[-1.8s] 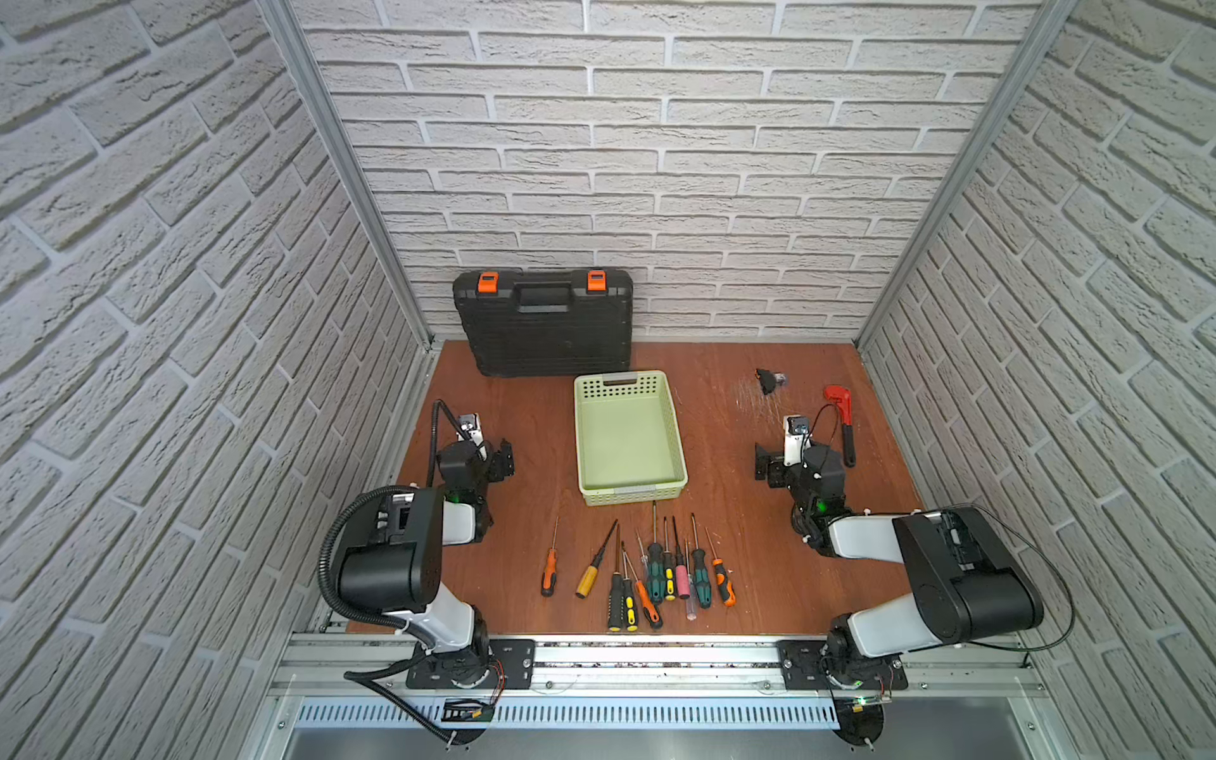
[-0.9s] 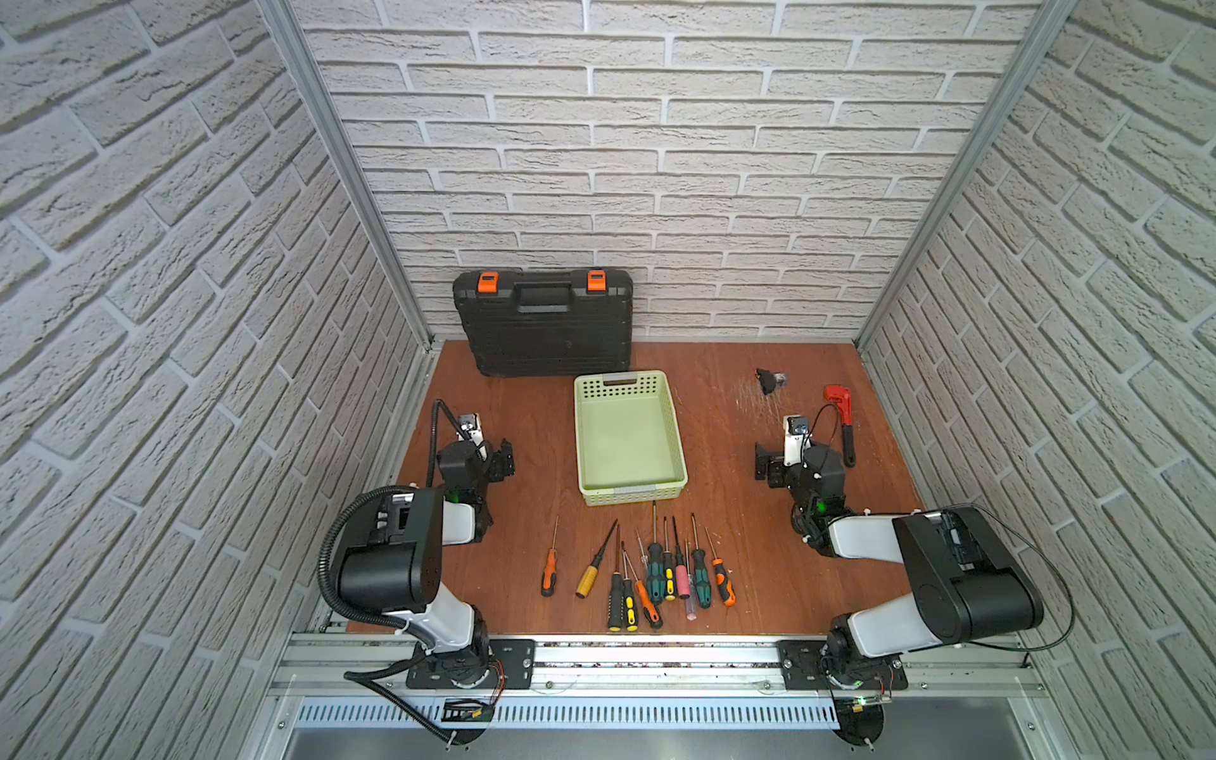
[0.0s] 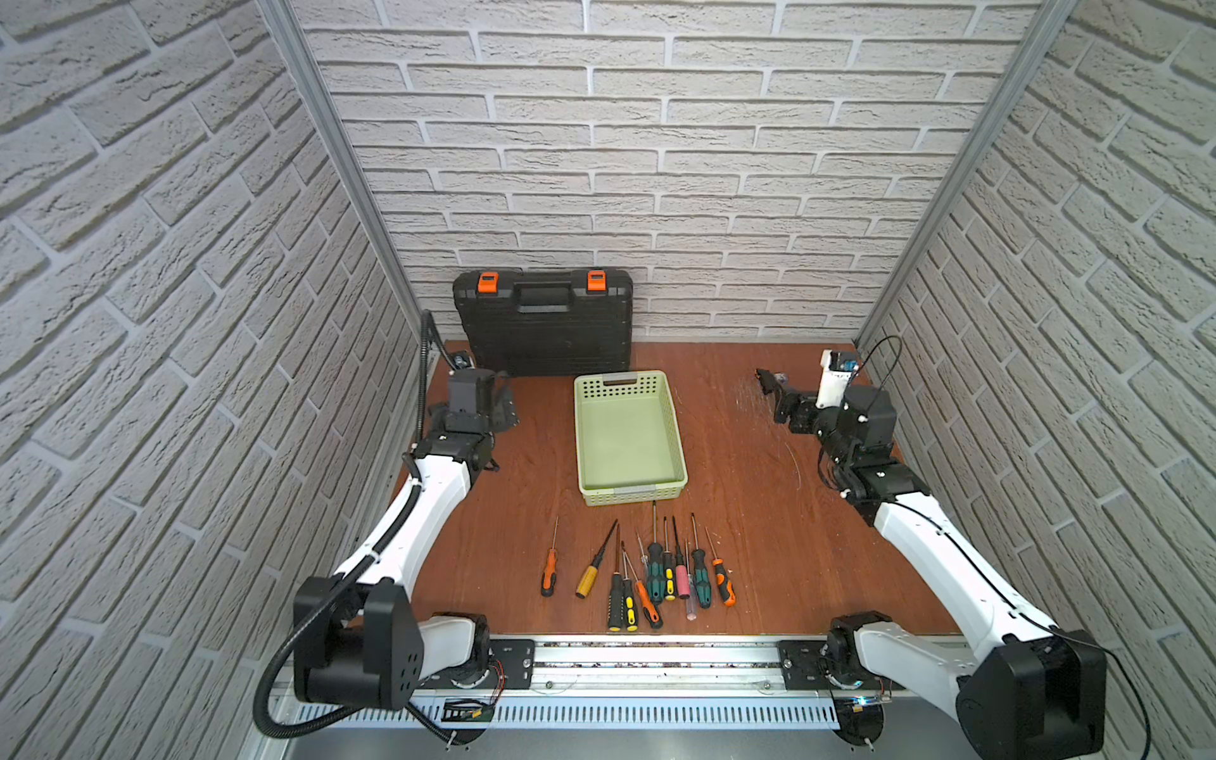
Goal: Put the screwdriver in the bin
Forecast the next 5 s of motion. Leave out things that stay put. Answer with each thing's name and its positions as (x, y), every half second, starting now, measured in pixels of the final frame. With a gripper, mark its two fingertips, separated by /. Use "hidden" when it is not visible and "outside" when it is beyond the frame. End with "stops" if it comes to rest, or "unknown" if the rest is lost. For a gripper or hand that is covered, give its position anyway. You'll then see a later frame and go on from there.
long orange and black screwdriver: (551, 557) (551, 557) (551, 557) (553, 557) (557, 559) (584, 479) (607, 434) (616, 447) (618, 452) (626, 453) (629, 454)
robot's left gripper: (452, 414)/(499, 398) (524, 550)/(564, 539) (535, 573)/(564, 564) (544, 573)/(565, 566) (553, 573)/(561, 570) (554, 493)/(562, 490) (610, 439)/(617, 437) (615, 454)/(622, 452) (615, 460)/(622, 458) (609, 451)/(630, 446) (581, 448)/(606, 442)
robot's right gripper: (777, 383)/(822, 386) (728, 404)/(768, 400) (716, 410)/(752, 406) (714, 408)/(751, 403) (714, 408)/(750, 403) (712, 406)/(746, 401) (713, 407)/(747, 403) (712, 437)/(744, 431) (705, 496)/(737, 488) (712, 510)/(744, 503) (707, 548)/(729, 541)

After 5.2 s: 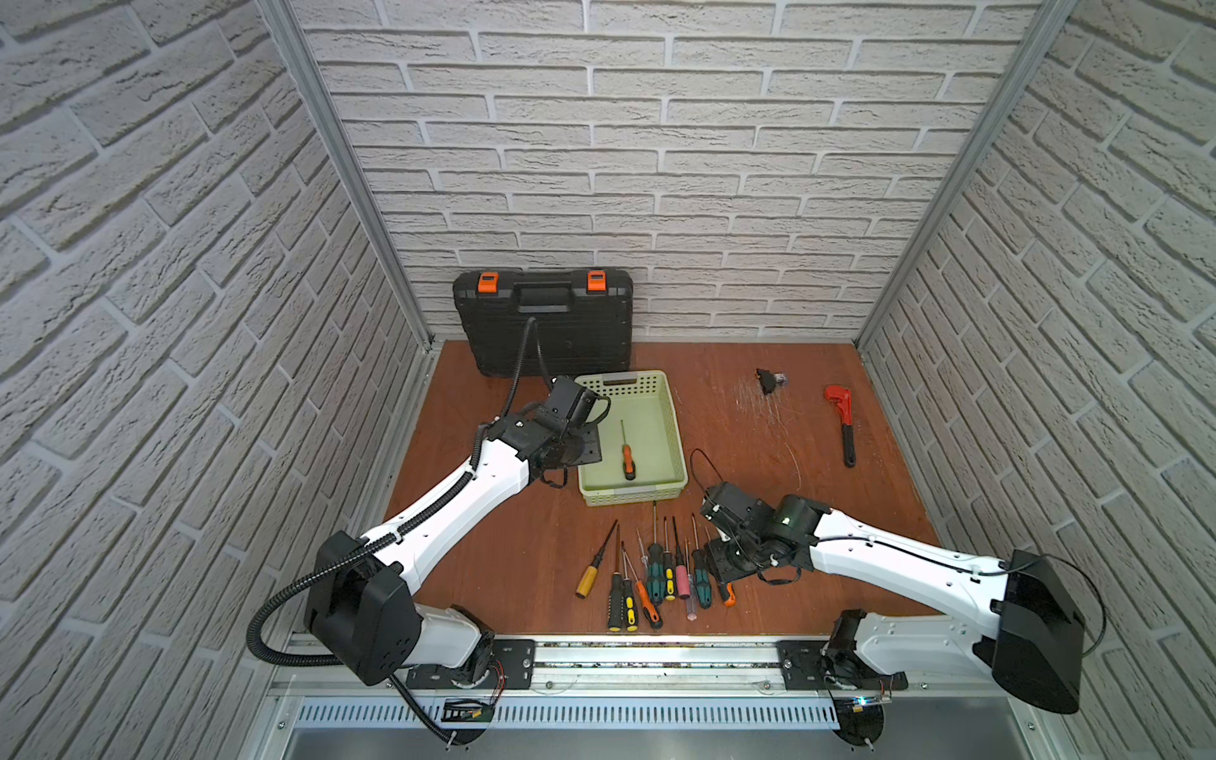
short orange and black screwdriver: (722, 576) (722, 576) (725, 575) (735, 553) (697, 459) (644, 445) (644, 454) stops
robot's left gripper: (570, 450)/(594, 443) (552, 452)/(576, 443) (543, 454)/(567, 444) (530, 448)/(554, 438) (510, 445)/(536, 433) (486, 470)/(521, 452) (482, 471)/(517, 452) (478, 472)/(513, 452) (488, 476)/(522, 458) (537, 512)/(561, 503) (572, 563)/(599, 564)
robot's right gripper: (710, 566)/(732, 560) (710, 578)/(731, 572) (715, 579)/(725, 577) (732, 551)/(740, 550) (679, 429)/(687, 428) (638, 444)/(645, 442) (639, 445)/(646, 444) (642, 458)/(649, 458) (639, 454)/(651, 452) (650, 423)/(663, 419) (671, 452)/(685, 447)

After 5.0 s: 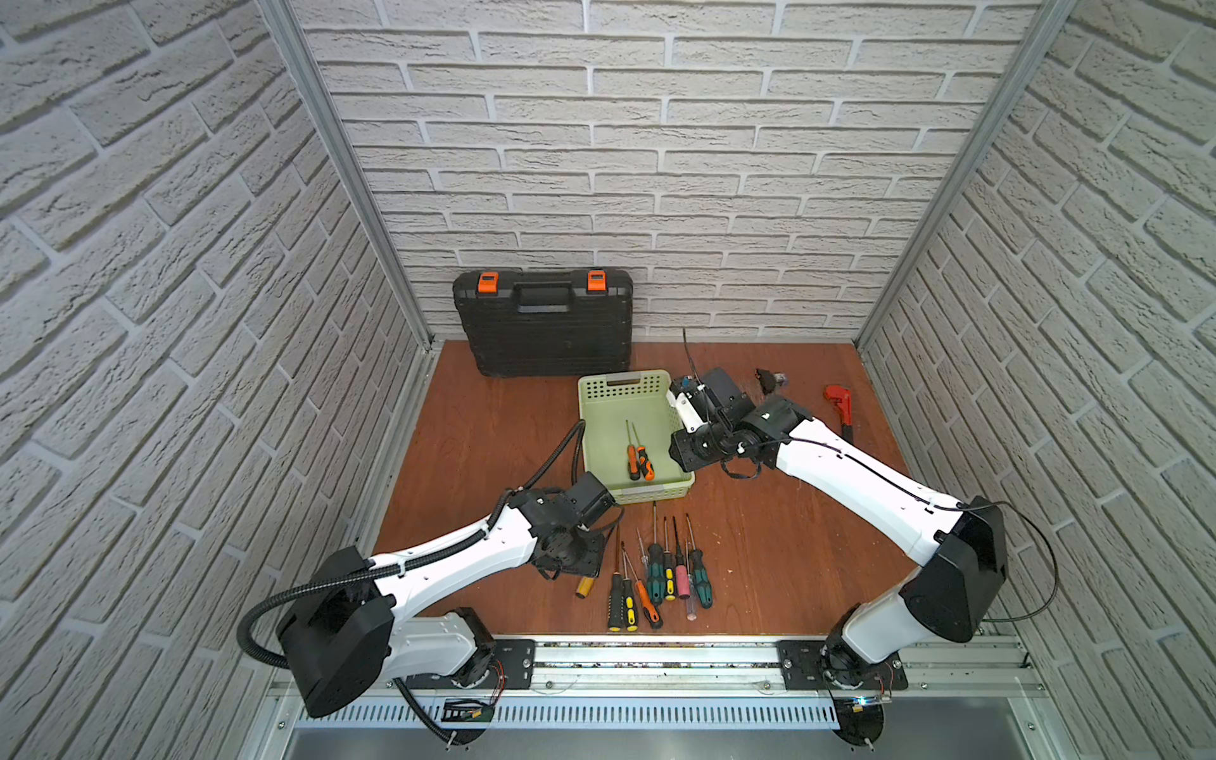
yellow-handled screwdriver: (595, 564) (593, 564) (584, 557) (570, 546) (587, 499) (617, 445) (617, 454) stops
robot's left gripper: (571, 563)/(598, 564) (580, 569)/(600, 572) (587, 571)/(596, 571) (564, 570)/(573, 568) (584, 468)/(593, 466) (616, 449)/(624, 448) (616, 465)/(624, 463) (613, 463)/(628, 459) (612, 438)/(630, 433) (572, 446)/(595, 440) (554, 453)/(578, 445)
robot's right gripper: (671, 453)/(686, 447) (667, 448)/(681, 443) (667, 449)/(681, 444) (661, 444)/(675, 439) (660, 441)/(674, 436) (670, 448)/(687, 443) (677, 461)/(695, 456) (675, 465)/(693, 460) (685, 465)/(703, 460) (719, 546)/(737, 540) (694, 575)/(715, 568)

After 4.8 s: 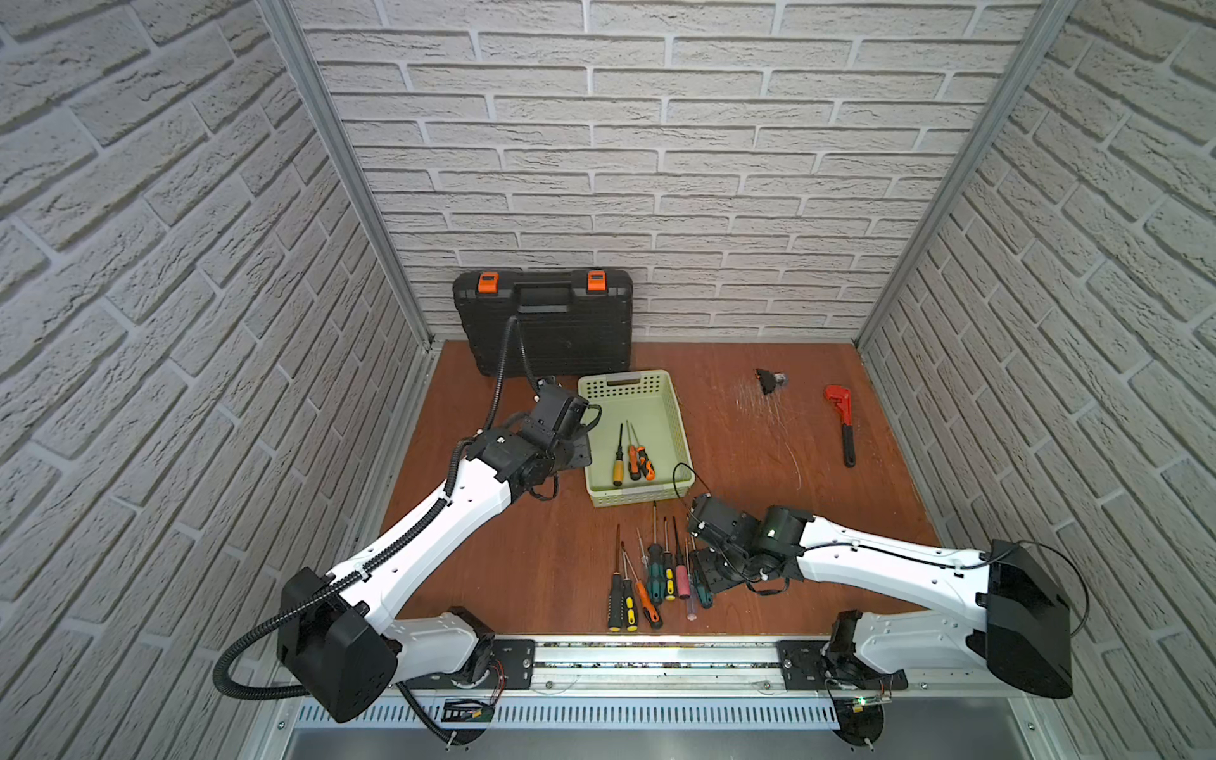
teal and black screwdriver: (699, 570) (699, 570) (701, 570) (709, 569) (746, 568) (715, 478) (661, 443) (652, 451) (653, 453) (657, 454) (668, 453)
robot's left gripper: (559, 448)/(583, 441) (548, 453)/(571, 445) (546, 457)/(570, 448) (545, 457)/(569, 448) (549, 445)/(573, 436) (541, 436)/(565, 426) (524, 452)/(548, 440) stops
robot's right gripper: (700, 574)/(722, 567) (692, 576)/(710, 569) (696, 572)/(713, 566) (695, 567)/(705, 564) (738, 561)/(750, 559) (709, 467)/(721, 464) (650, 434)/(660, 431) (645, 448)/(654, 444) (647, 451)/(656, 447) (647, 451)/(657, 447) (643, 439)/(659, 433)

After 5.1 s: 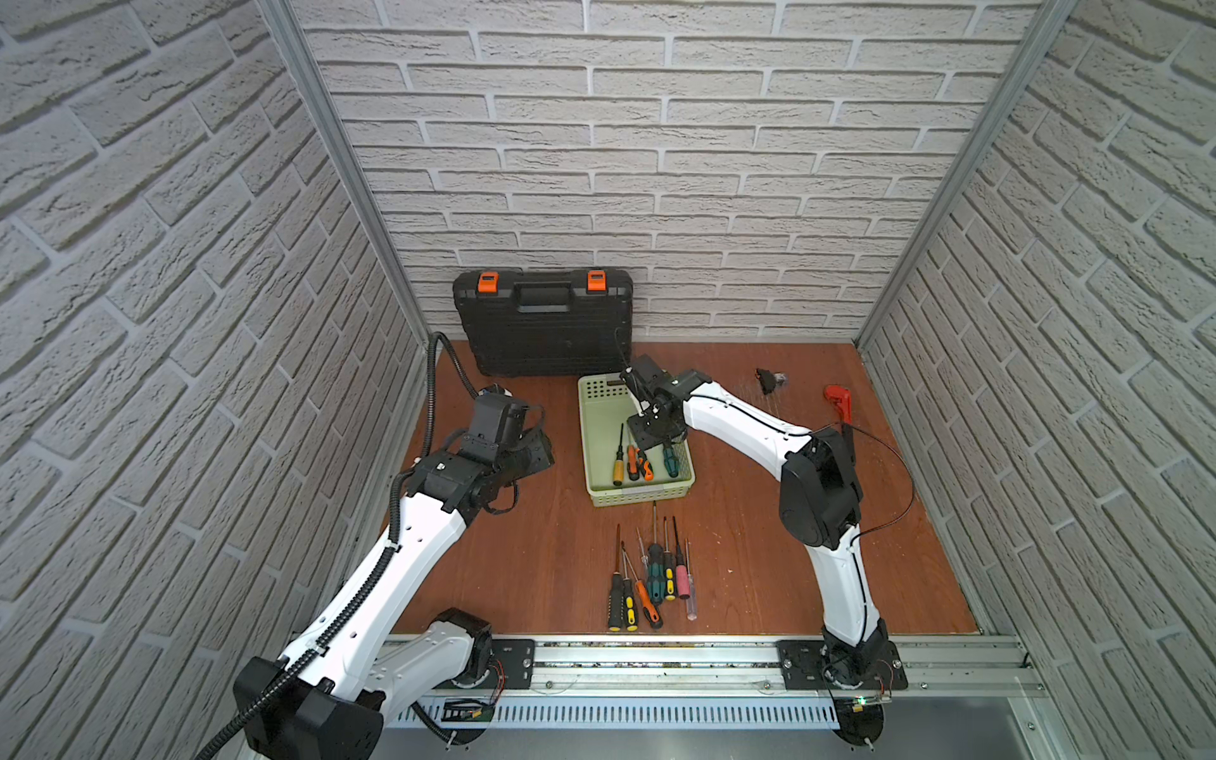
black-handled screwdriver: (616, 589) (616, 589) (616, 589) (616, 589) (613, 587) (610, 587) (596, 571) (574, 544) (584, 485) (607, 441) (606, 448)
robot's left gripper: (524, 455)/(547, 442) (571, 520)/(593, 516) (598, 580)/(620, 581) (604, 600)/(626, 600) (603, 603)/(621, 603) (606, 604)/(619, 604) (594, 588)/(607, 586) (563, 569)/(575, 566) (584, 482)/(596, 479) (604, 455)/(615, 455) (604, 463)/(615, 463)
robot's right gripper: (642, 438)/(658, 431) (655, 421)/(672, 415) (675, 448)/(692, 443) (678, 451)/(694, 446) (679, 451)/(696, 446) (684, 454)/(701, 449) (679, 458)/(695, 453) (672, 454)/(688, 449) (669, 450)/(685, 445) (669, 454)/(685, 450) (668, 469)/(683, 465)

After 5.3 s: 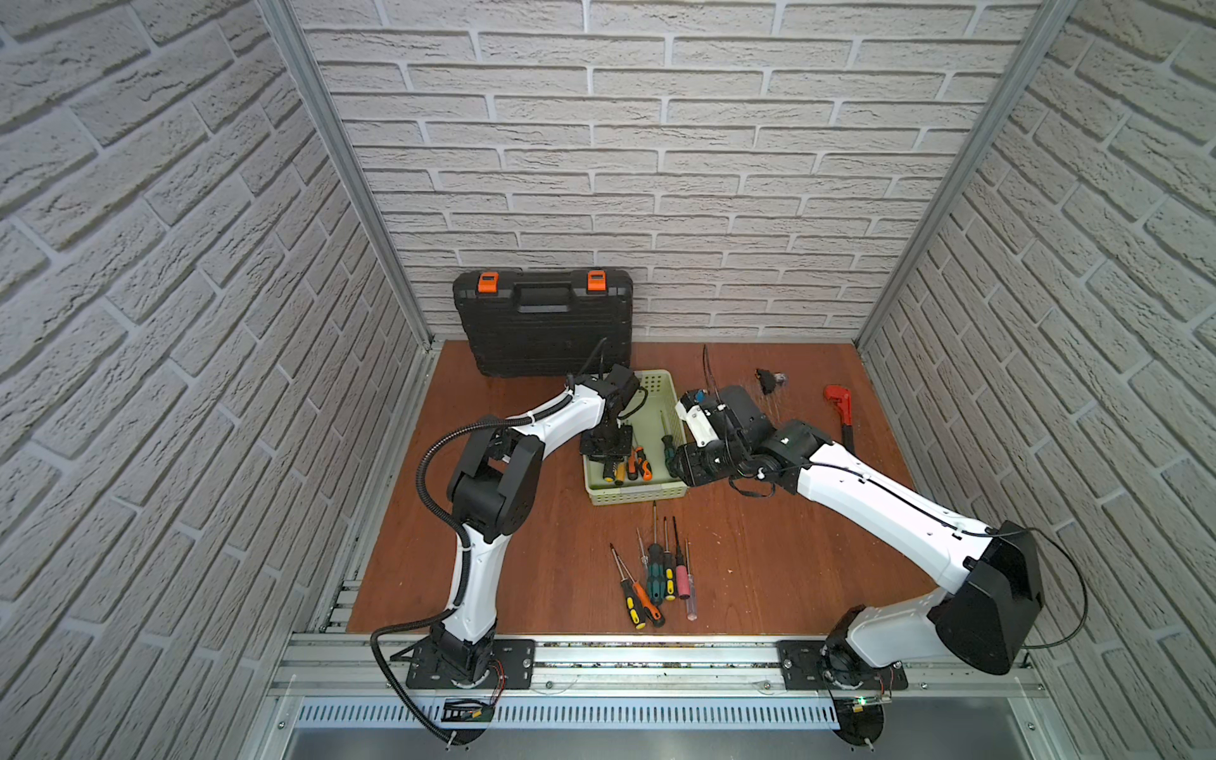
robot's left gripper: (607, 462)/(618, 461) (604, 447)/(622, 444) (600, 464)/(623, 462) (581, 463)/(606, 460) (566, 470)/(590, 465) (558, 471)/(583, 466) (555, 467)/(581, 462) (558, 458)/(583, 454) (558, 458)/(583, 453) (549, 458)/(575, 452) (535, 468)/(561, 461)
robot's right gripper: (670, 467)/(685, 463) (675, 468)/(690, 464) (685, 492)/(703, 486) (689, 595)/(713, 585) (682, 606)/(704, 598) (685, 606)/(702, 600) (692, 597)/(704, 593) (702, 596)/(709, 593) (712, 551)/(720, 549) (665, 460)/(672, 457) (653, 466)/(660, 463)

